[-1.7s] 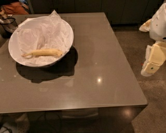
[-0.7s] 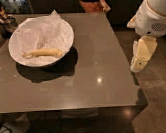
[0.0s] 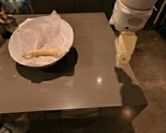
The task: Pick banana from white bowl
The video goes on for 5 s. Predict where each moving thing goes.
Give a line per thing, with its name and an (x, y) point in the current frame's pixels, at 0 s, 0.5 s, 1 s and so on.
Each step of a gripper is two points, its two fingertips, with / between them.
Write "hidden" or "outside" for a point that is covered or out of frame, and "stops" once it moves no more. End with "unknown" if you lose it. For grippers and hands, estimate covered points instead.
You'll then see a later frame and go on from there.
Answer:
robot gripper: (120, 66)/(110, 23) (111, 63)/(102, 21) (100, 59)/(92, 19) (88, 55)/(80, 17) (75, 50)/(69, 15) (65, 46)/(60, 12) (58, 44)/(54, 12) (54, 45)/(50, 13) (51, 47)/(49, 16) (49, 48)/(48, 19) (47, 50)/(47, 22)

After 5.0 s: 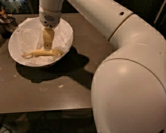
robot gripper: (47, 50)/(47, 22) (45, 51)/(46, 23) (44, 53)/(45, 25) (44, 54)/(46, 28) (45, 56)/(46, 29) (45, 57)/(47, 31) (46, 58)/(47, 32) (46, 59)/(48, 36) (47, 58)/(49, 44) (48, 58)/(49, 51) (48, 58)/(49, 52)

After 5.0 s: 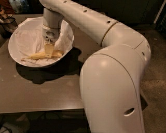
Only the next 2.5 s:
yellow banana: (44, 55) (44, 52) (42, 49) (39, 47) (35, 48) (33, 49)
robot gripper: (48, 58)/(49, 52) (48, 56)/(49, 50) (46, 52)/(47, 46) (43, 51)/(44, 44) (39, 53)/(41, 45) (37, 54)/(38, 46)

